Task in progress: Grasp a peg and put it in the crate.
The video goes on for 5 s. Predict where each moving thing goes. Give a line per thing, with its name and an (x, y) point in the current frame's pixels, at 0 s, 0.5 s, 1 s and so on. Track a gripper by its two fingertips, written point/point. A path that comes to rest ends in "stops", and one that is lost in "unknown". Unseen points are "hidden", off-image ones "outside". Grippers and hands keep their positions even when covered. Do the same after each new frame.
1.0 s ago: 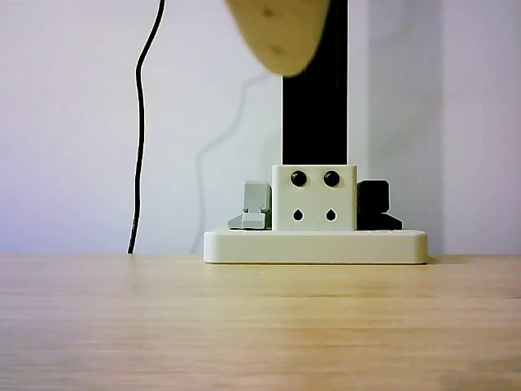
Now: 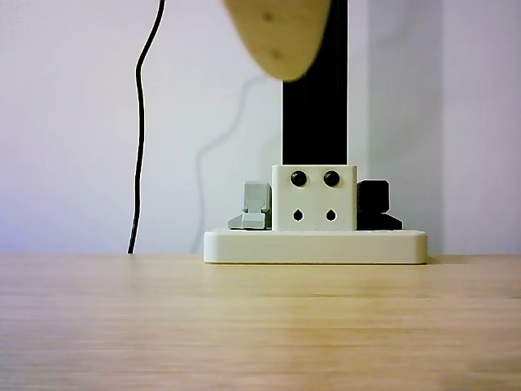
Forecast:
blue clothes peg: hidden hidden hidden hidden (143, 304) (386, 306) (370, 302) (320, 301) (269, 299) (282, 298) (302, 297)
white robot gripper: (285, 77)/(288, 80) (294, 135)/(309, 149) (300, 139)/(325, 154) (301, 90)/(333, 95) (303, 147)/(335, 160) (299, 166)/(324, 178) (221, 209)/(324, 222) (221, 246)/(324, 260) (221, 284)/(325, 297) (245, 305)/(324, 318) (283, 307)/(325, 318)

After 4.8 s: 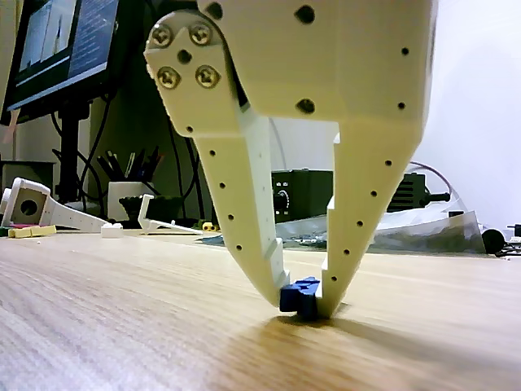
blue clothes peg: (302, 297) hidden hidden hidden hidden (308, 83) (305, 125) (280, 217) (463, 238) hidden hidden
white robot gripper: (283, 307)/(325, 318) outside outside outside outside (281, 101)/(327, 116) (281, 141)/(325, 154) (242, 144)/(324, 164) (288, 68)/(325, 84) outside outside

